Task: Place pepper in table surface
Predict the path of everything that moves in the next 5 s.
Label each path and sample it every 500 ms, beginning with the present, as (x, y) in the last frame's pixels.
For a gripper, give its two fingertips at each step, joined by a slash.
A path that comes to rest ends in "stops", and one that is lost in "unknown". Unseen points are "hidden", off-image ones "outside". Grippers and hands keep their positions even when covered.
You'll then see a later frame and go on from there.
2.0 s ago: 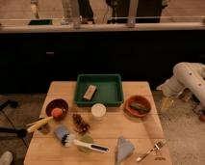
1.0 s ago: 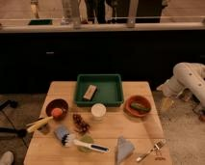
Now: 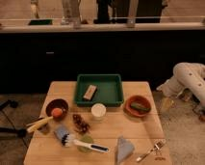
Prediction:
robot's right gripper: (161, 110)/(157, 91) (161, 110)/(157, 91) (161, 110)/(157, 91) (161, 111)/(157, 91) (155, 111)/(153, 91) (149, 110)/(147, 90) (146, 108)/(144, 95) (144, 109)/(142, 96) (140, 110)/(139, 98) (138, 112)/(137, 100) (138, 113)/(137, 101)

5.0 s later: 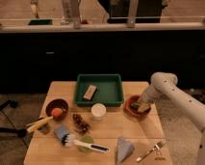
green pepper: (140, 108) (140, 107) (140, 107) (140, 108) (142, 106) (143, 104) (141, 111) (134, 120) (127, 122) (124, 123) (122, 124)
robot's right gripper: (138, 113)/(137, 101) (138, 113)/(138, 101) (138, 109)/(138, 106) (138, 108)/(138, 107) (140, 106)/(140, 105) (142, 106)/(141, 105) (142, 111)/(141, 109) (135, 120)/(134, 118) (128, 124)/(127, 123) (125, 124)/(124, 123) (124, 125)/(123, 124)

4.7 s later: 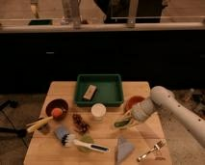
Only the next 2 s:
robot's right gripper: (124, 124)/(123, 123) (123, 126)/(122, 124) (122, 126)/(121, 125) (124, 131)/(119, 121) (126, 134)/(118, 118)

